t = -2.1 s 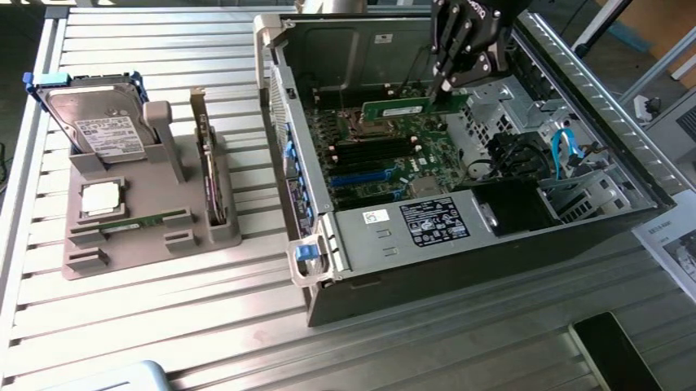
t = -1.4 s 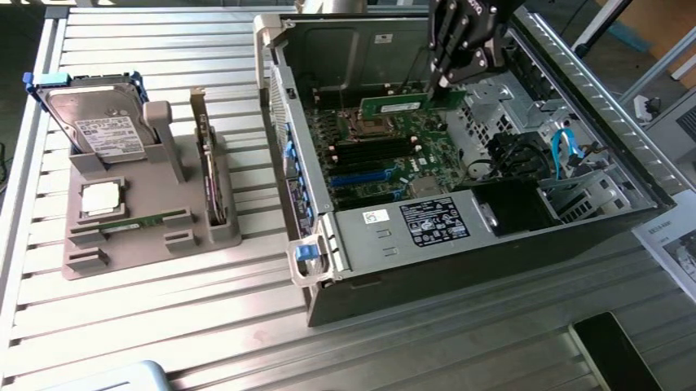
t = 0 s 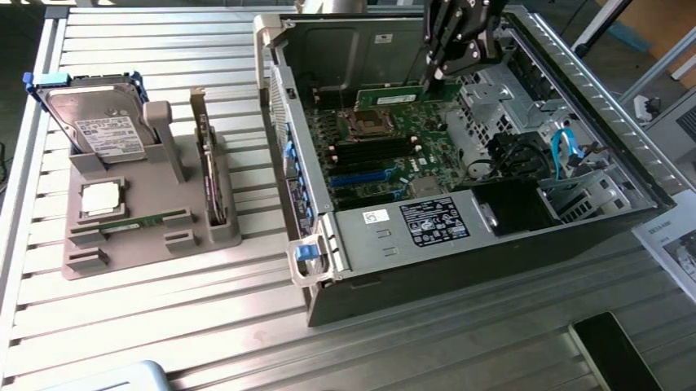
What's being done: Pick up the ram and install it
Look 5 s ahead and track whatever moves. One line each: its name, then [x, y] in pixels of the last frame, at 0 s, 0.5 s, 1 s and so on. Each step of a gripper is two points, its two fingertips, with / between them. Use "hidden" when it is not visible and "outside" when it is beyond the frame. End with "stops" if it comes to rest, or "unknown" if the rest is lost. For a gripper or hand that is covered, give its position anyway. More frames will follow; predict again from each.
green RAM stick: [408, 95] [407, 92] [406, 91] [405, 90] [405, 90] [404, 90] [403, 94] [401, 98] [400, 103] [400, 106] [400, 110]
black robot gripper: [426, 95]/[424, 88] [425, 92]/[423, 86] [424, 90]/[422, 84] [423, 89]/[421, 83] [423, 89]/[421, 83] [423, 90]/[420, 83] [420, 94]/[418, 87] [418, 98]/[416, 92] [416, 103]/[414, 96] [416, 106]/[414, 100] [416, 110]/[414, 103]

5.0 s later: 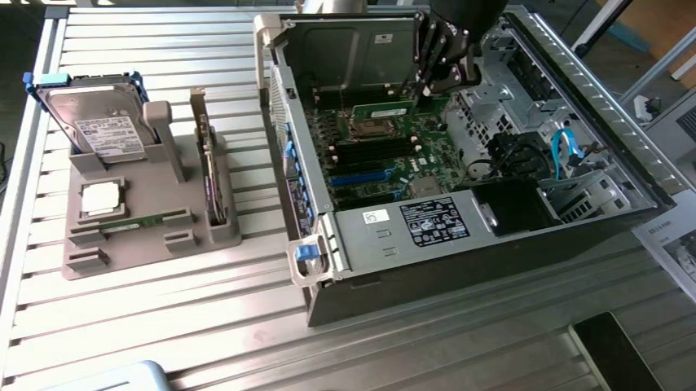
green RAM stick: [400, 110] [400, 114] [400, 118] [400, 121] [399, 124] [398, 127] [398, 128] [396, 127] stops
black robot gripper: [416, 110]/[414, 103] [416, 114]/[414, 108] [415, 118]/[413, 112] [415, 122]/[413, 116] [414, 125]/[412, 119] [413, 128]/[411, 121] [412, 128]/[410, 122] [410, 127]/[408, 121] stops

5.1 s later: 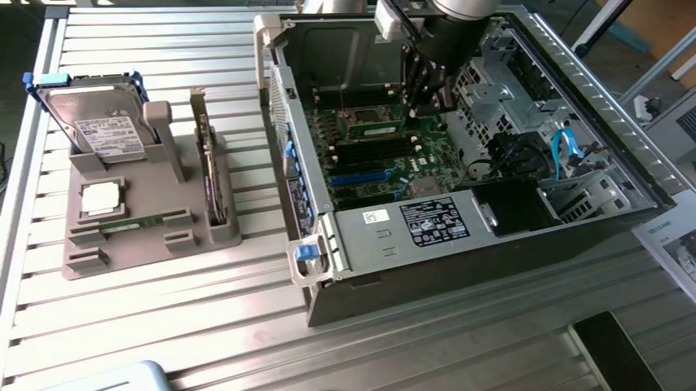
green RAM stick: [390, 128] [389, 131] [387, 134] [386, 136] [384, 139] [383, 140] [383, 142] stops
black robot gripper: [405, 128]/[402, 122] [403, 131]/[401, 125] [401, 134]/[399, 128] [399, 136]/[397, 131] [397, 139]/[396, 134] [396, 140]/[395, 135] [396, 142]/[395, 136] stops

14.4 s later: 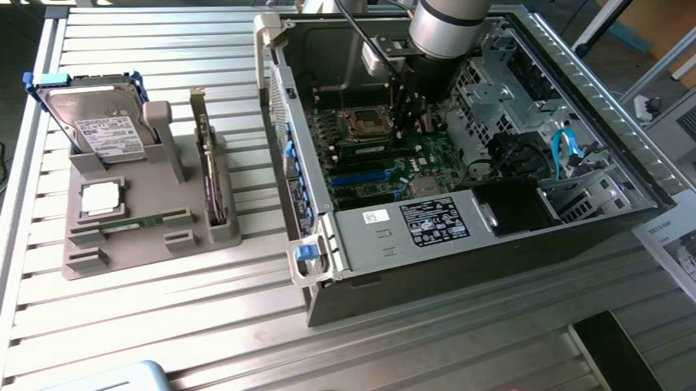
black robot gripper: [393, 148]/[391, 142] [392, 148]/[391, 143] [392, 149]/[391, 143] [392, 149]/[391, 144] [392, 150]/[390, 144] [393, 152]/[390, 143] [393, 153]/[389, 141] [395, 148]/[391, 137] [397, 143]/[393, 131] [400, 136]/[396, 124] [405, 127]/[400, 115]

